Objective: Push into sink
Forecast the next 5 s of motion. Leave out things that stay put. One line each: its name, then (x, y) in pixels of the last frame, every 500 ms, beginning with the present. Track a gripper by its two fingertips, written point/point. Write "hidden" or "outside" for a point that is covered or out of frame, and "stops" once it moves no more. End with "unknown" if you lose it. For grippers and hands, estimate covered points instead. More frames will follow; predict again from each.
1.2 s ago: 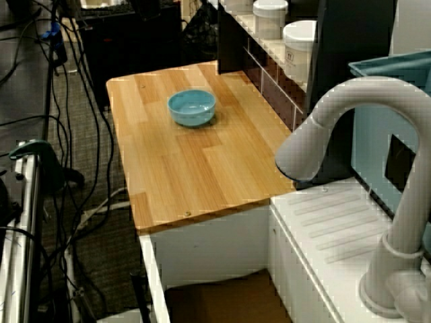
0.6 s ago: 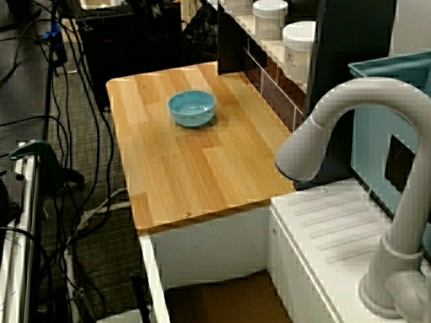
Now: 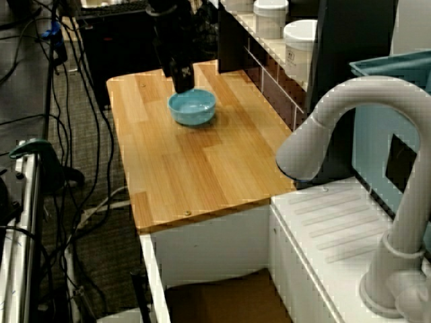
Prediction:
light blue bowl: (192, 108) (192, 108) (191, 108) (191, 108) (189, 118) (186, 144) (190, 170) (199, 219) (225, 259) (251, 286) (251, 287)
black robot gripper: (185, 92)/(168, 75) (199, 116)/(182, 98) (203, 125)/(186, 105) (206, 134)/(189, 112) (207, 155)/(189, 128) (202, 189)/(186, 158) (205, 222)/(189, 187) (204, 272)/(190, 234) (198, 291)/(187, 253) (194, 298)/(185, 260) (194, 298)/(185, 260)

